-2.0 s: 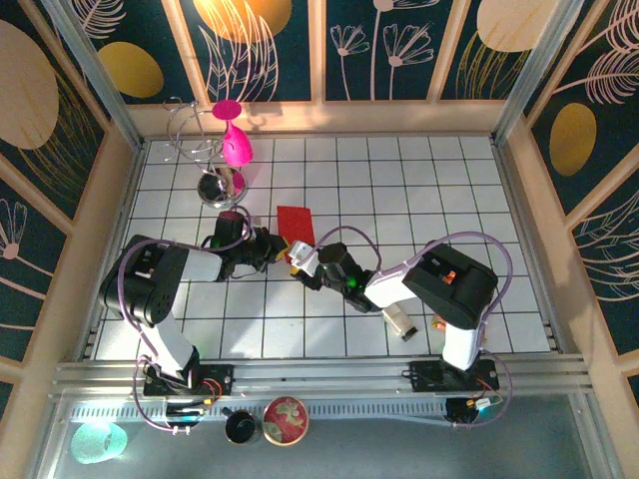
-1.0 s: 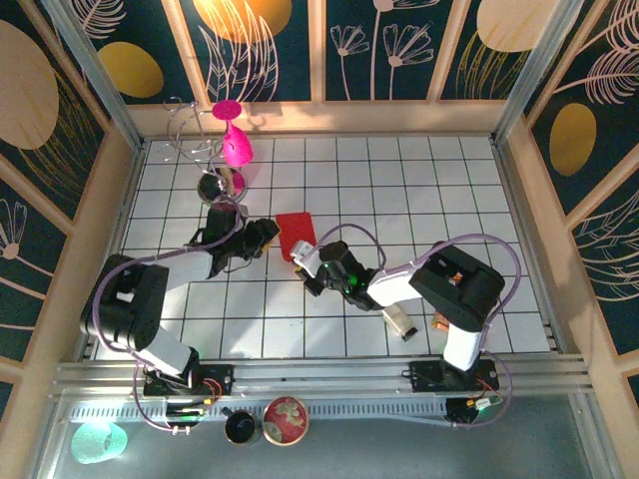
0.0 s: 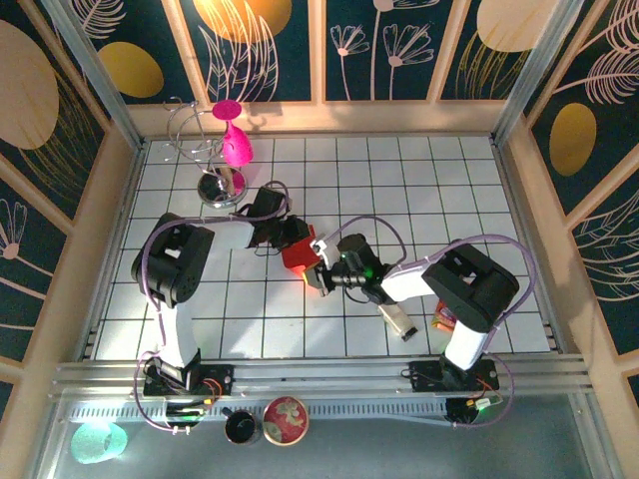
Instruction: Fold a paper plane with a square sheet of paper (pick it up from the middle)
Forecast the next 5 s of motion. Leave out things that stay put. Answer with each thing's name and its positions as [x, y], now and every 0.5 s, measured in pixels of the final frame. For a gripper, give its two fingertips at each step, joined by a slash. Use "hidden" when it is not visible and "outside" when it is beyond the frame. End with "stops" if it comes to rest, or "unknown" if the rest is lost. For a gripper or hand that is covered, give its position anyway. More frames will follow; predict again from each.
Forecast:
robot's left gripper: [303, 237]/[307, 234] [305, 238]/[309, 236] [306, 238]/[309, 237] [306, 238]/[309, 237] [307, 238]/[309, 237] [307, 238]/[308, 238] [307, 238]/[308, 238] [299, 221]/[303, 219] [302, 250]/[303, 249] [301, 259]/[302, 259] [297, 267]/[298, 266]
robot's right gripper: [303, 273]/[303, 273] [309, 266]/[309, 266] [311, 264]/[311, 264] stops

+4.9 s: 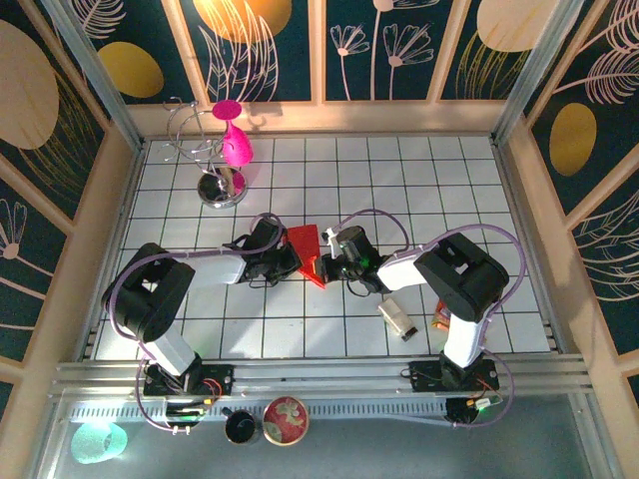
robot's right gripper: [315, 264]/[315, 264] [315, 264]/[315, 264] [321, 248]/[327, 248] [307, 261]/[307, 261] [304, 265]/[304, 265] [309, 270]/[309, 270] [309, 272]/[309, 272] [310, 274]/[310, 274] [310, 274]/[310, 274] [319, 281]/[319, 281] [325, 270]/[325, 270]

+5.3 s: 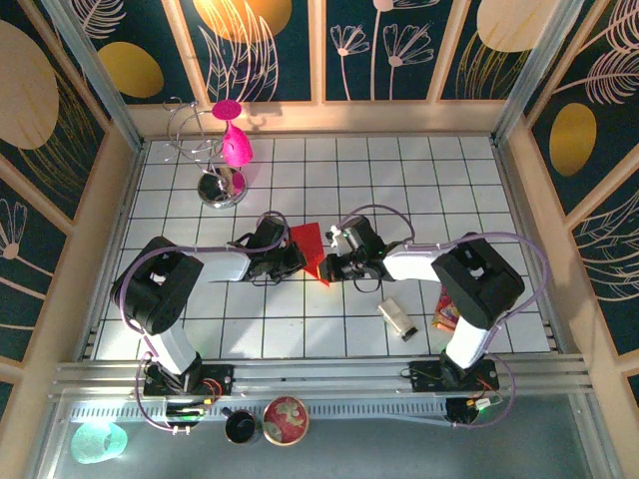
robot's left gripper: [303, 265]/[303, 264] [307, 262]/[307, 261] [310, 267]/[310, 267] [293, 258]/[294, 258] [273, 248]/[276, 246] [275, 250]/[283, 243] [286, 261]/[293, 253] [288, 259]/[294, 252] [285, 260]/[292, 252] [293, 257]/[298, 252] [297, 252]/[302, 248]
robot's right gripper: [319, 272]/[319, 272] [319, 274]/[319, 274] [319, 275]/[319, 275] [319, 273]/[320, 273] [318, 272]/[319, 272] [311, 249]/[316, 250] [314, 259]/[319, 260] stops

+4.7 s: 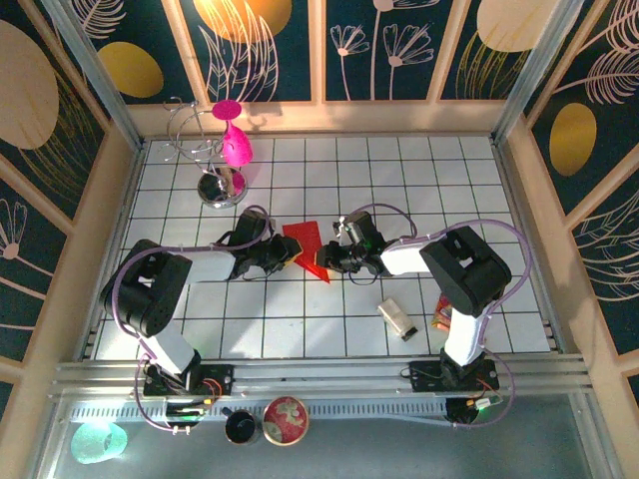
robot's left gripper: [296, 255]/[300, 251] [295, 252]/[300, 248] [297, 250]/[297, 250] [296, 246]/[296, 246] [298, 244]/[298, 244] [298, 243]/[298, 243] [294, 245]/[299, 240] [274, 238]/[283, 228] [281, 248]/[289, 238] [293, 255]/[301, 247] [295, 253]/[305, 245]
robot's right gripper: [316, 260]/[320, 262] [316, 260]/[320, 261] [317, 257]/[323, 258] [310, 252]/[321, 248] [306, 260]/[318, 254] [308, 260]/[317, 256] [312, 259]/[314, 258] [312, 262]/[312, 261] stops

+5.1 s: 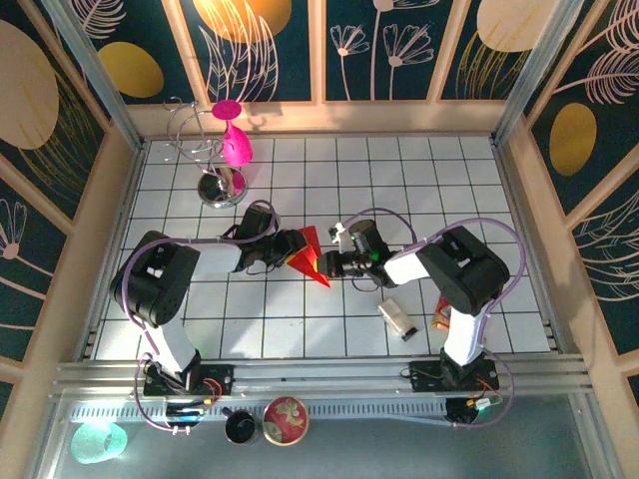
robot's left gripper: [294, 254]/[305, 245] [293, 254]/[306, 245] [293, 254]/[307, 245] [294, 250]/[308, 241] [303, 233]/[310, 228] [311, 243]/[313, 241] [312, 250]/[314, 248] stops
robot's right gripper: [314, 265]/[315, 265] [312, 264]/[316, 264] [313, 263]/[316, 264] [315, 264]/[316, 264] [317, 264]/[317, 264] [319, 264]/[319, 264] [318, 264]/[319, 264] [317, 263]/[320, 265] [323, 271]/[326, 272] stops

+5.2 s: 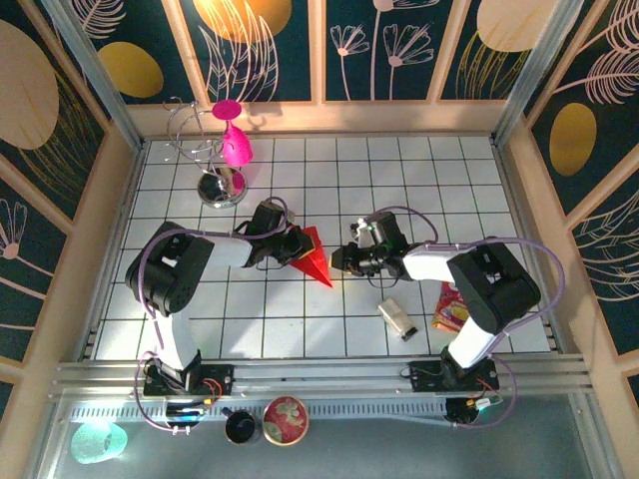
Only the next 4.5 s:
robot's right gripper: [329, 263]/[334, 265] [316, 263]/[318, 263] [317, 267]/[320, 267] [318, 268]/[320, 269] [320, 270]/[322, 270] [320, 268]/[322, 269] [312, 262]/[312, 262] [314, 265]/[314, 265] [322, 275]/[322, 275] [326, 279]/[326, 279]

